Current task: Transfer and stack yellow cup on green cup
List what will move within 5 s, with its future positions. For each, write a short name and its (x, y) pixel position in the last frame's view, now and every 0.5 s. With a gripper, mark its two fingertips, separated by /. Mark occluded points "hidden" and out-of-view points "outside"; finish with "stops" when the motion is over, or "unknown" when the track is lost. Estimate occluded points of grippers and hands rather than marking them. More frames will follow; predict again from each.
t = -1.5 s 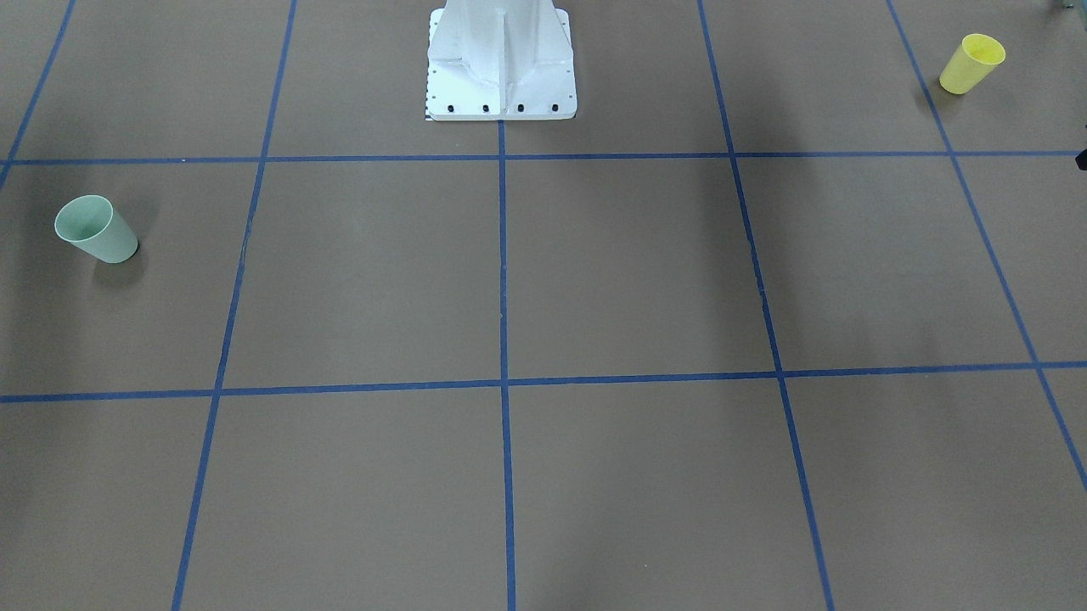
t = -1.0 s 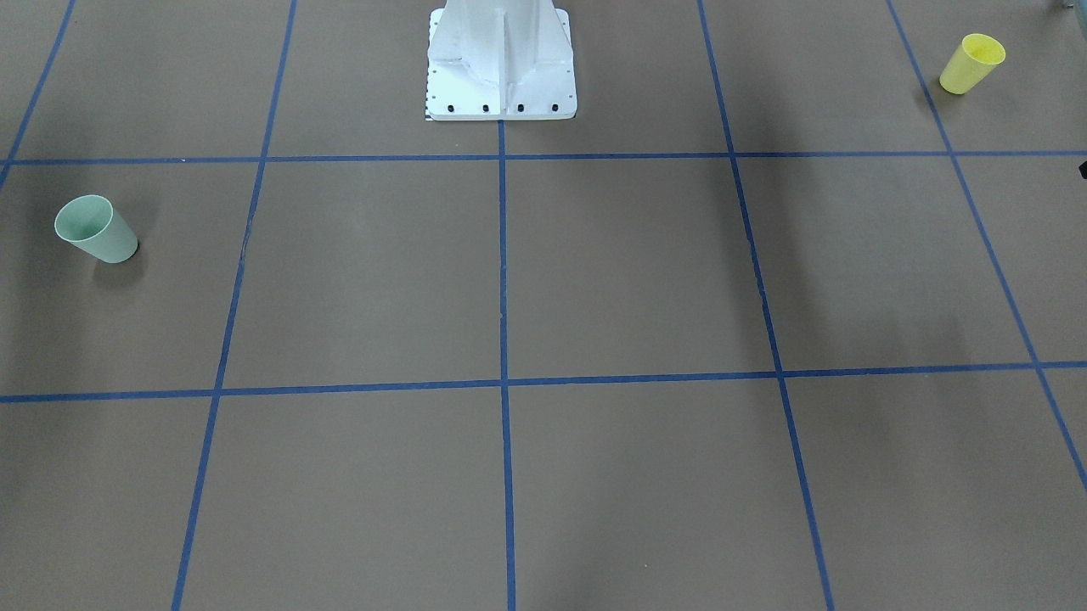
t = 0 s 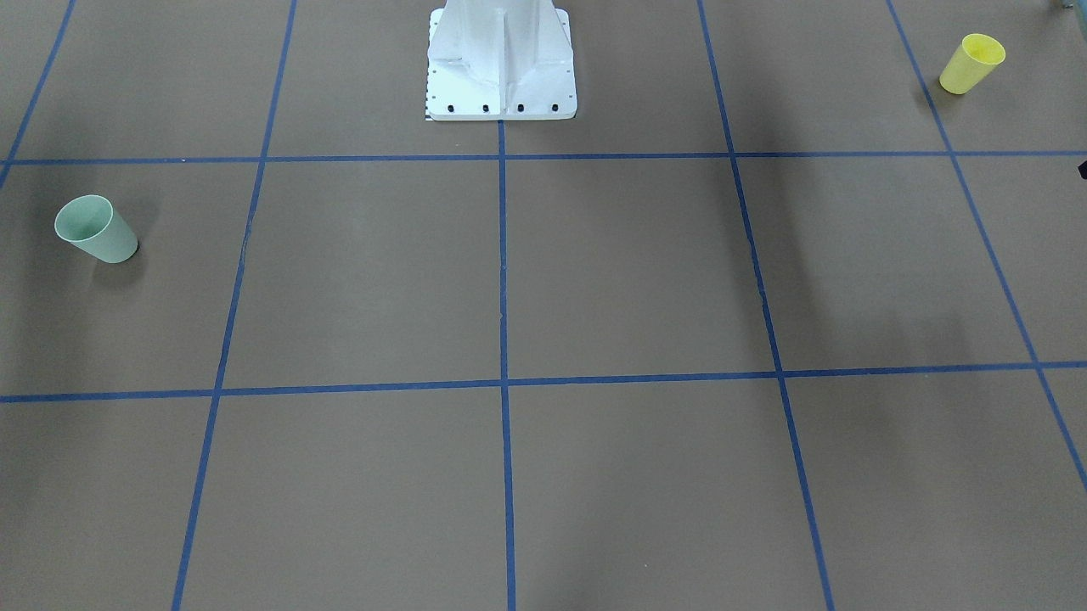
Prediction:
robot's left gripper: outside/(1078, 179) outside/(1077, 180) outside/(1044, 194) (1027, 195)/(988, 214) (1012, 155)/(986, 185) (966, 156)/(943, 191) (982, 139)/(967, 181) (987, 108)/(986, 155) (966, 67)/(978, 113) (948, 46)/(968, 88) (947, 42)/(969, 81)

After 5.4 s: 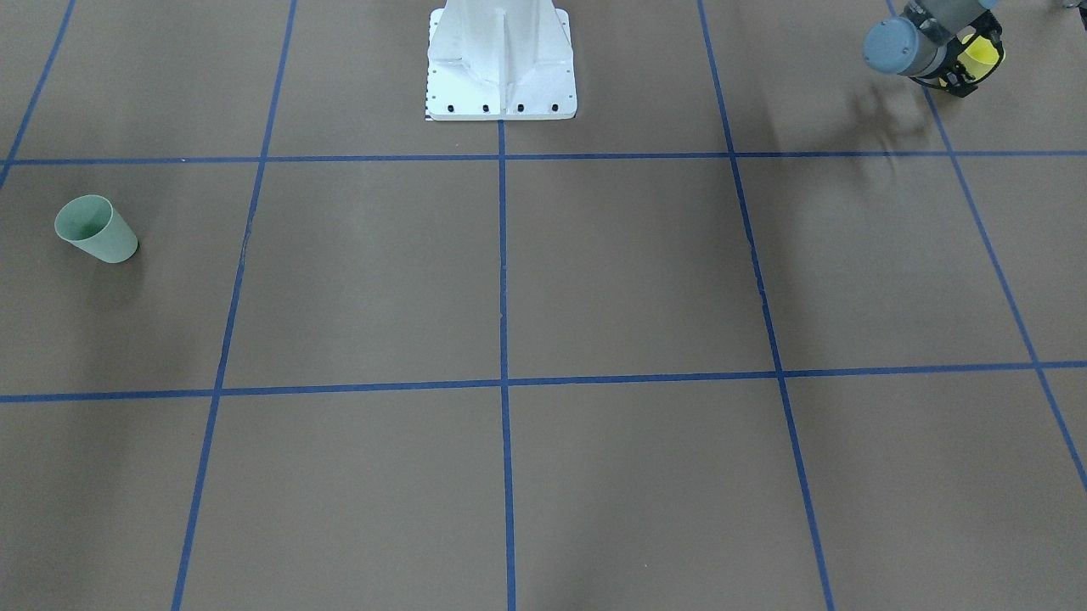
yellow cup: (972, 63) (975, 63) (979, 61) (984, 58) (992, 59) (1019, 82) (1047, 105) (1067, 146) (1058, 218) (1033, 293) (894, 344)
robot's left gripper: (943, 41)/(967, 79) (951, 42)/(975, 79) (954, 47)/(978, 84) (961, 48)/(983, 80) (975, 44)/(990, 73) (994, 46)/(1007, 78) (1018, 72)/(1027, 107) (1057, 127)/(1060, 164) (1067, 218)/(1061, 257) (983, 324)/(964, 362) (842, 379)/(802, 407)
robot's right gripper: outside outside outside outside outside outside outside outside outside (8, 236)/outside (20, 239)/outside

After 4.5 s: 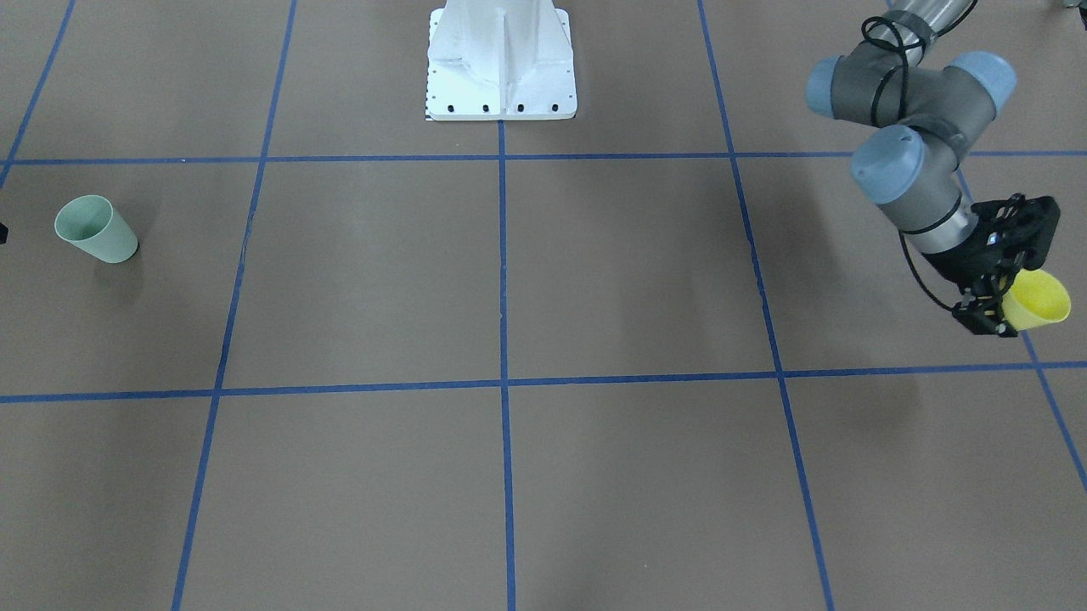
yellow cup: (1031, 300) (880, 348) (728, 396) (598, 400) (492, 360) (418, 306) (375, 274) (365, 266) (357, 263) (351, 260) (346, 255)
robot's left gripper: (970, 331)/(950, 370) (828, 384)/(785, 410) (720, 444)/(667, 449) (630, 429)/(575, 422) (494, 381)/(445, 360) (424, 331)/(380, 305) (394, 307)/(354, 278) (386, 300)/(348, 271) (381, 300)/(344, 271) (369, 293)/(331, 264) (365, 289)/(327, 260)
robot's right gripper: (11, 236)/outside (20, 240)/outside (21, 247)/outside (21, 250)/outside (88, 270)/(5, 302) (199, 295)/(121, 323) (264, 297)/(189, 320) (291, 288)/(219, 311) (309, 282)/(239, 304) (326, 259)/(259, 282) (328, 250)/(273, 271)

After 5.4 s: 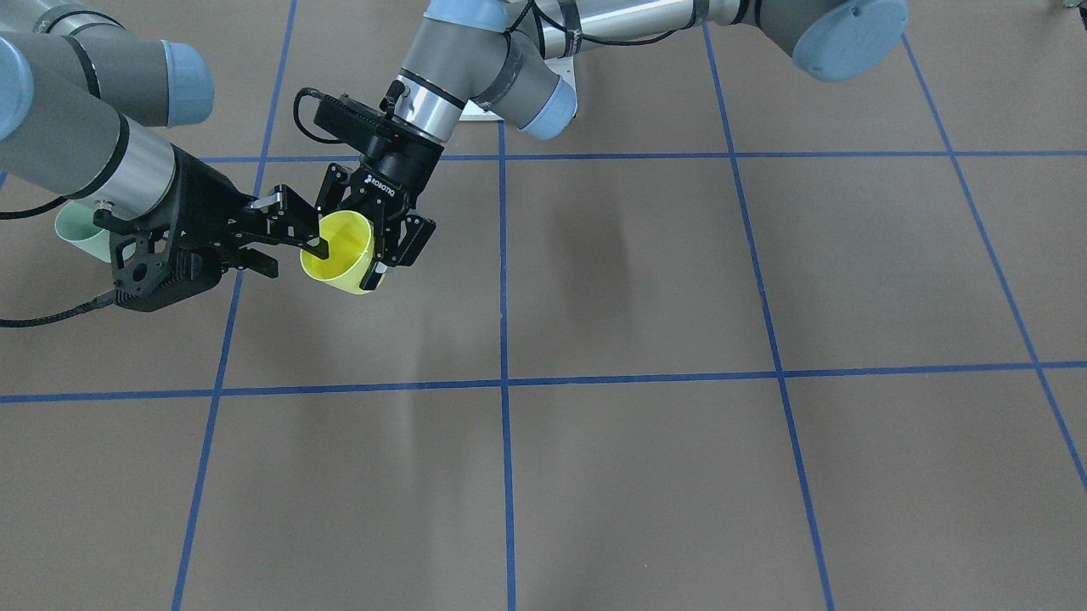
yellow cup: (341, 251) (341, 250) (340, 250) (336, 246) (331, 243) (241, 250) (140, 243) (90, 211) (55, 190) (58, 196) (60, 200)
robot's left gripper: (364, 287)/(324, 259) (362, 287)/(323, 258) (362, 286)/(322, 257) (359, 279)/(317, 249) (368, 273)/(315, 231) (375, 280)/(321, 239) (485, 365)/(422, 331) (620, 444)/(550, 414) (707, 462)/(636, 437) (722, 462)/(652, 437) (724, 462)/(653, 438)
robot's right gripper: (325, 253)/(278, 270) (321, 251)/(295, 261) (323, 249)/(303, 256) (320, 249)/(312, 252) (306, 252)/(303, 253) (205, 263)/(203, 263) (99, 247)/(96, 247) (32, 199)/(29, 199) (16, 182)/(13, 182) (22, 194)/(18, 194) (24, 194)/(21, 195)

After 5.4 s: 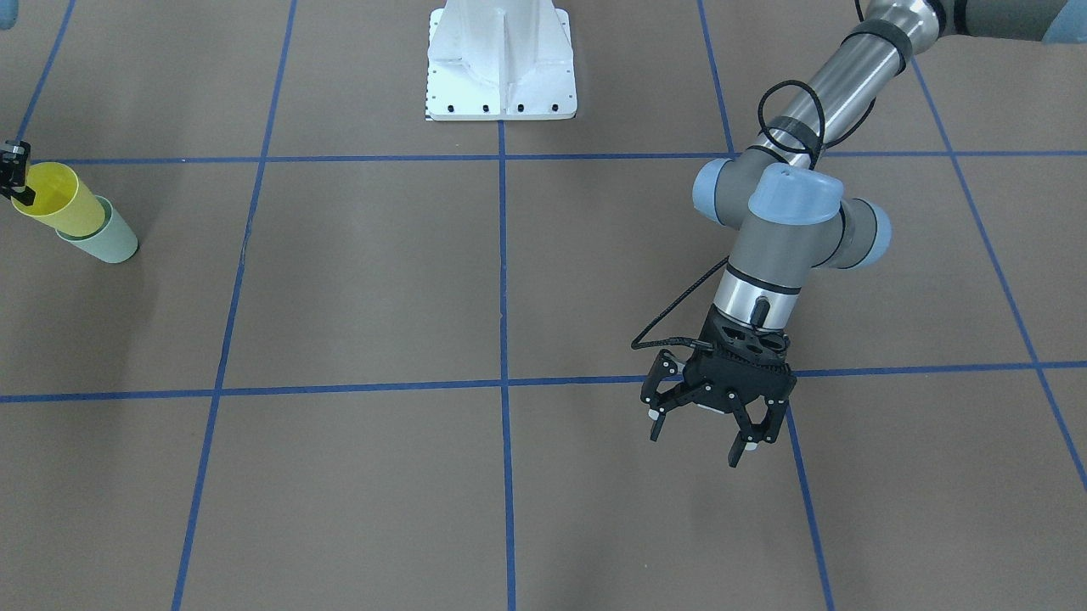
yellow cup: (61, 200) (61, 201) (62, 203) (72, 210) (82, 217) stops
robot's left gripper: (725, 463)/(654, 438) (726, 463)/(655, 439) (727, 464)/(657, 440) (729, 465)/(658, 441) (737, 465)/(666, 441) (850, 460)/(781, 442) (988, 440)/(917, 438) outside/(1032, 394) outside outside outside
robot's right gripper: (26, 194)/(23, 194) (28, 195)/(25, 195) (28, 196)/(25, 196) (35, 196)/(21, 197) (56, 193)/outside (49, 222)/outside outside outside outside outside outside

